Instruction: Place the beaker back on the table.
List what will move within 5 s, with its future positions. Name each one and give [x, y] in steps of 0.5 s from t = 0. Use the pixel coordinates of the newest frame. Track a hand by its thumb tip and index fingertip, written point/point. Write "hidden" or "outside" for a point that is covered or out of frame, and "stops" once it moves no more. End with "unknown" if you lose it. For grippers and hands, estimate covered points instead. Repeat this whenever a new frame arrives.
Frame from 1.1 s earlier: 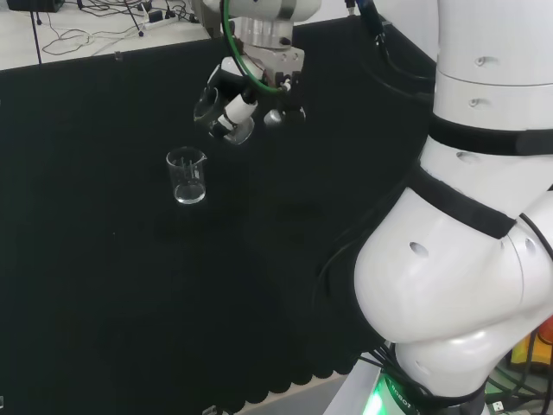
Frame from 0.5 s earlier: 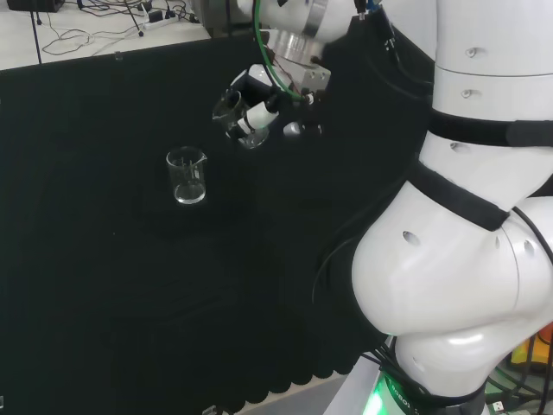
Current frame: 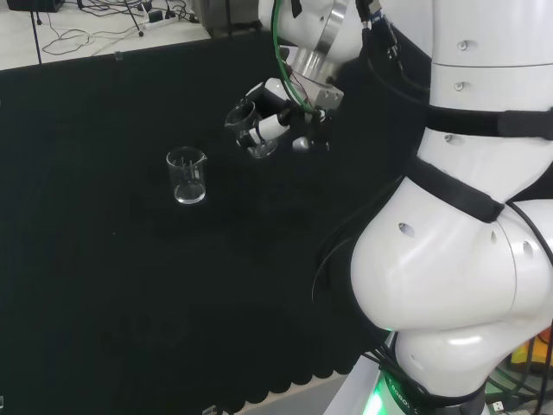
clear glass beaker: [251, 130] [255, 131] [256, 132] [257, 136] [256, 139] [255, 140] [255, 143] [258, 144] stops
five-fingered robot hand: [242, 142]/[241, 104] [244, 142]/[248, 106] [245, 141]/[250, 107] [246, 145]/[251, 110] [245, 148]/[250, 113] [244, 148]/[248, 114] [245, 151]/[249, 117] [248, 152]/[253, 120] [250, 156]/[255, 121] [253, 157]/[257, 120] [255, 155]/[259, 118]

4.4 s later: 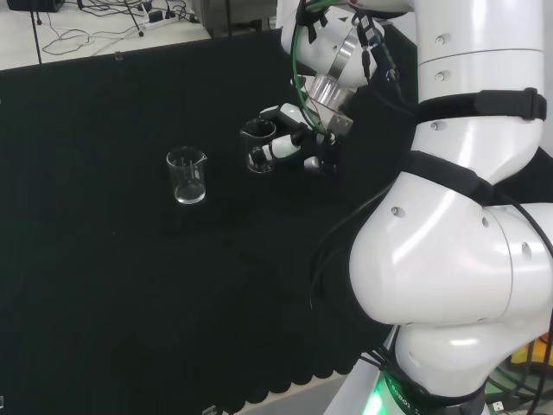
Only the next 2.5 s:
five-fingered robot hand: [252, 158]/[257, 120] [254, 156]/[258, 118] [256, 153]/[260, 116] [258, 150]/[261, 114] [261, 137]/[262, 99] [263, 123]/[263, 84]

